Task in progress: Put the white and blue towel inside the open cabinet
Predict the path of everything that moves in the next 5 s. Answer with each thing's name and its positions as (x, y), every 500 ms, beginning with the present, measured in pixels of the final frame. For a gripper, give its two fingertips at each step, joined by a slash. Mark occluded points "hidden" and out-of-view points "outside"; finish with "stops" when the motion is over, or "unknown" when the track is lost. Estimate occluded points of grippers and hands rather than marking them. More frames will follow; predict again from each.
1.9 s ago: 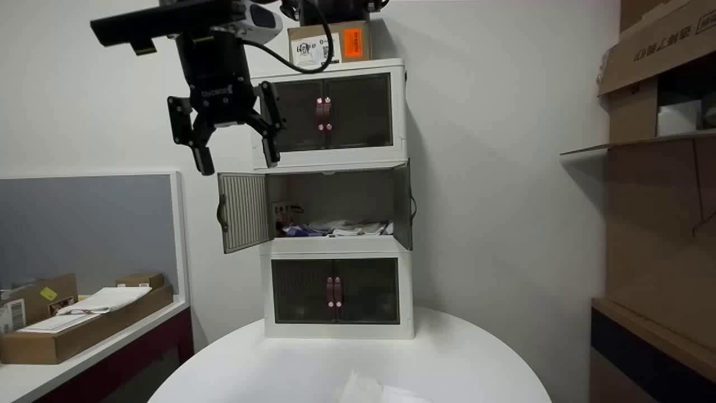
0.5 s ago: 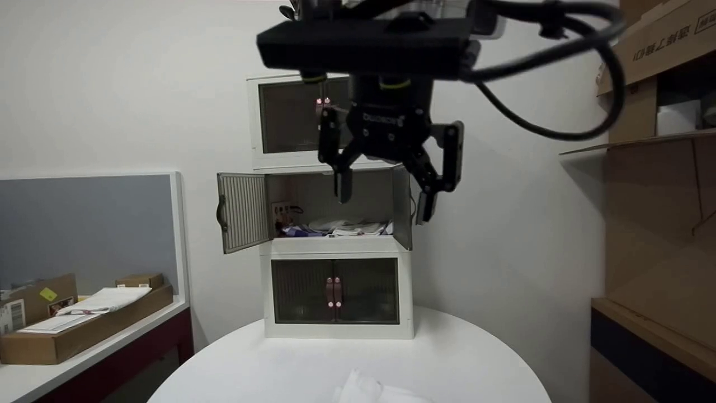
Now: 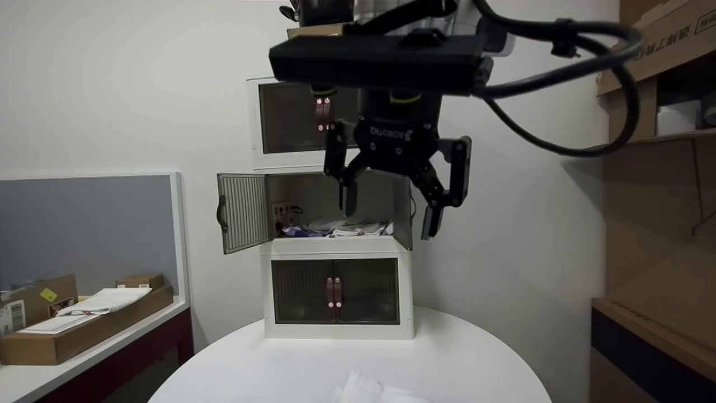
gripper: (429, 239)/(356, 219) (413, 322)/(341, 284) (468, 360)/(394, 322) outside/(442, 369) outside outside outside outside outside outside outside

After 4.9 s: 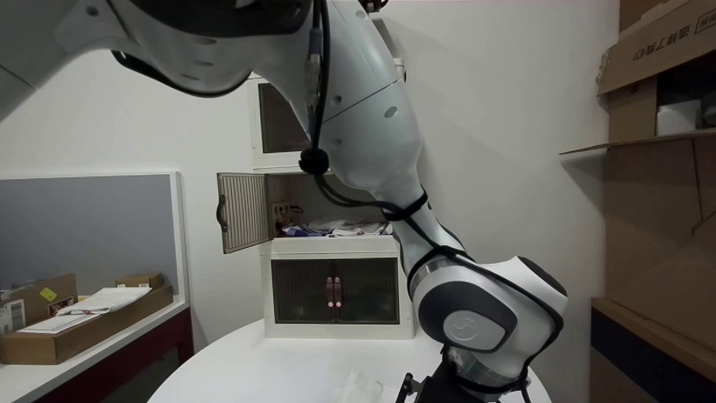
white towel with blue stripes: (380, 393) (379, 392) (376, 388) (362, 357) (346, 315) (344, 279) (332, 246) (326, 230) (322, 225) (321, 229) (318, 231)
gripper: outside outside outside (378, 342)/(374, 340) (348, 290)/(345, 288) (342, 257)/(339, 256) (331, 229)/(328, 228) (321, 197)/(319, 195) (323, 198)/(320, 197) (325, 209)/(323, 208) (319, 217)/(316, 215)

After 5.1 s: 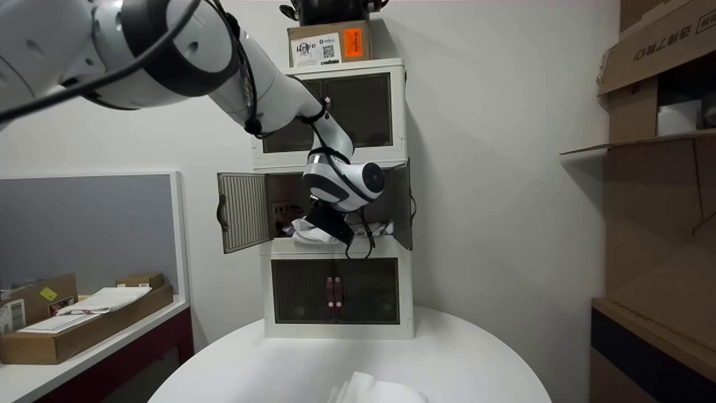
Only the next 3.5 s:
gripper: (317, 217)/(315, 215) (316, 206)/(314, 205) (317, 208)/(315, 206) (317, 209)/(315, 207) (312, 214)/(309, 212) (315, 219)/(308, 214) (324, 218)/(308, 210) (335, 219)/(311, 206)

